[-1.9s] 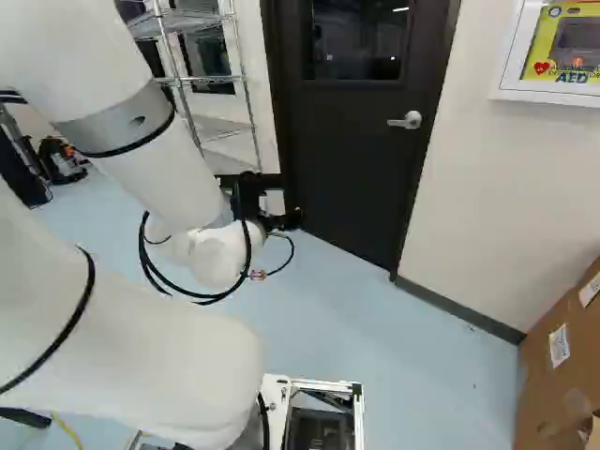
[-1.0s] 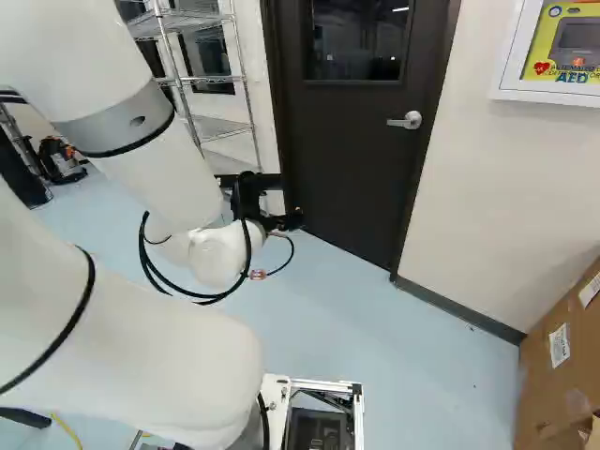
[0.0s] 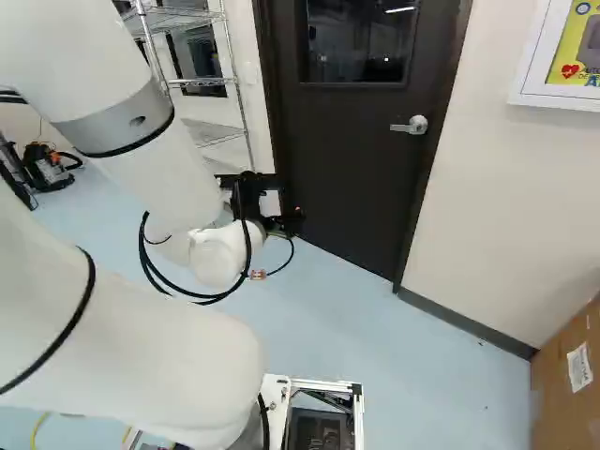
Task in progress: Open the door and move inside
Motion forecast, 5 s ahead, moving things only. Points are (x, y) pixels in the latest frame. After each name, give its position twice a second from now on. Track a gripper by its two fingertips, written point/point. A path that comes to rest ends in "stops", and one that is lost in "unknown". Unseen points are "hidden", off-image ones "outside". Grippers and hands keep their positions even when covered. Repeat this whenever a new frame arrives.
dark door with window and lever handle: (352, 124) (349, 128) (319, 132) (286, 135) (256, 138) (231, 140) (207, 142) (197, 143) stops
black robot gripper: (299, 212)/(304, 215) (299, 212)/(304, 215) (299, 212)/(304, 215) (299, 212)/(304, 215) (299, 212)/(304, 215) (299, 212)/(304, 215) (299, 212)/(304, 215) (299, 211)/(304, 214) (300, 207)/(305, 210) (300, 195)/(305, 198) (299, 182)/(304, 185)

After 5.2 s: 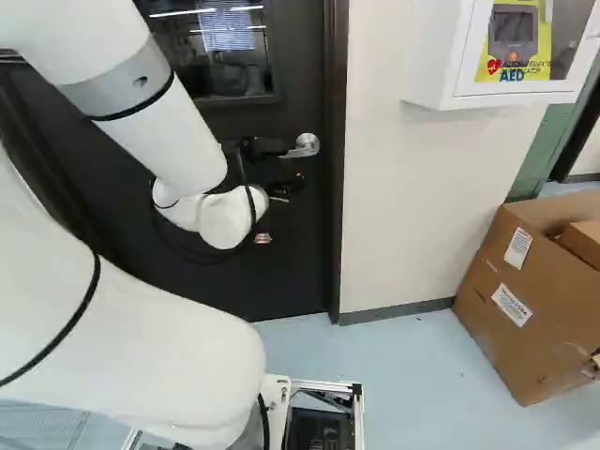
black robot gripper: (299, 177)/(304, 180) (298, 165)/(303, 168) (298, 151)/(303, 154) (296, 136)/(301, 139) (295, 130)/(300, 133) (294, 129)/(299, 132) (295, 139)/(300, 142) (295, 150)/(299, 153) (295, 161)/(299, 164) (296, 172)/(300, 175) (297, 179)/(301, 182)

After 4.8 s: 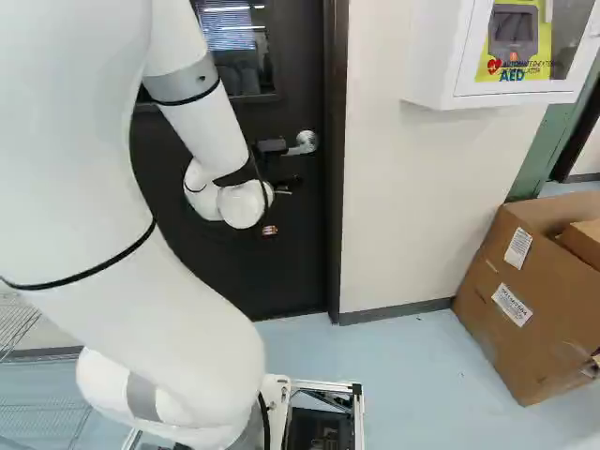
dark door with window and lever handle: (197, 142) (197, 142) (196, 141) (195, 140) (193, 139) (190, 138) (188, 137) (185, 136) stops
black robot gripper: (296, 178)/(301, 181) (297, 181)/(302, 184) (297, 174)/(301, 176) (296, 167)/(300, 170) (295, 162)/(299, 165) (293, 157)/(297, 160) (291, 154)/(295, 156) (290, 152)/(293, 154) (288, 151)/(292, 153) (286, 153)/(289, 155) (284, 157)/(288, 159)

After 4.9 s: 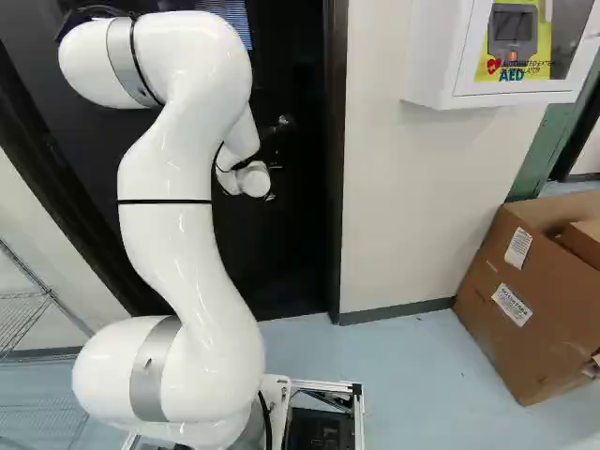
black robot gripper: (284, 156)/(288, 157) (284, 161)/(288, 163) (286, 167)/(290, 169) (290, 174)/(295, 177) (298, 182)/(302, 185) (305, 189)/(310, 192) (312, 192)/(316, 196) (318, 196)/(322, 200) stops

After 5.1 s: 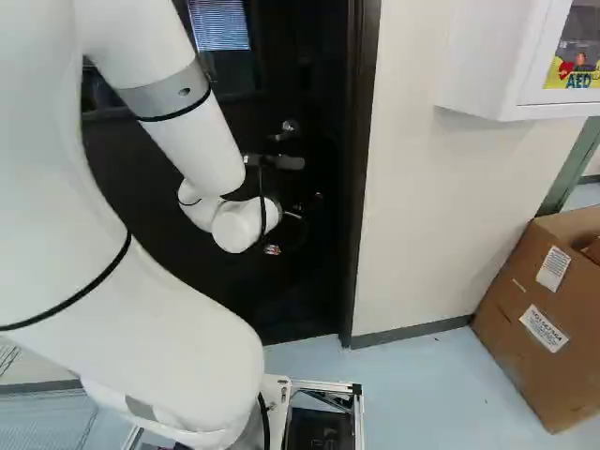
dark door with window and lever handle: (179, 148) (180, 155) (177, 164) (177, 169) (179, 173) (180, 176) (180, 176) (180, 176) (176, 176) (172, 175) (166, 174)
black robot gripper: (318, 196)/(322, 200) (318, 196)/(322, 200) (318, 196)/(322, 200) (317, 196)/(321, 199) (317, 195)/(320, 199) (315, 194)/(319, 198) (309, 191)/(313, 195) (300, 188)/(304, 192) (289, 186)/(293, 189) (278, 183)/(282, 186) (268, 182)/(271, 184)

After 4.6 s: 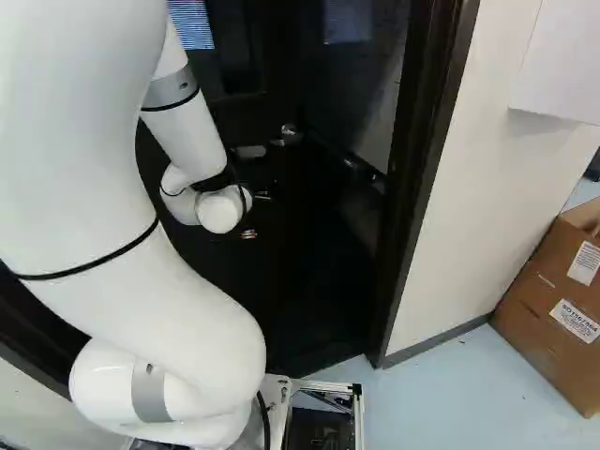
dark door with window and lever handle: (171, 174) (165, 174) (158, 173) (152, 172) (145, 172) (137, 172) (129, 172) (120, 172) (113, 172) (106, 172) (100, 172)
black robot gripper: (276, 183)/(279, 186) (266, 181)/(269, 184) (255, 180)/(259, 183) (245, 178)/(248, 181) (234, 176)/(237, 179) (222, 175)/(226, 178) (211, 174)/(214, 177) (199, 174)/(203, 177) (188, 173)/(192, 176) (179, 173)/(183, 176) (170, 173)/(173, 176)

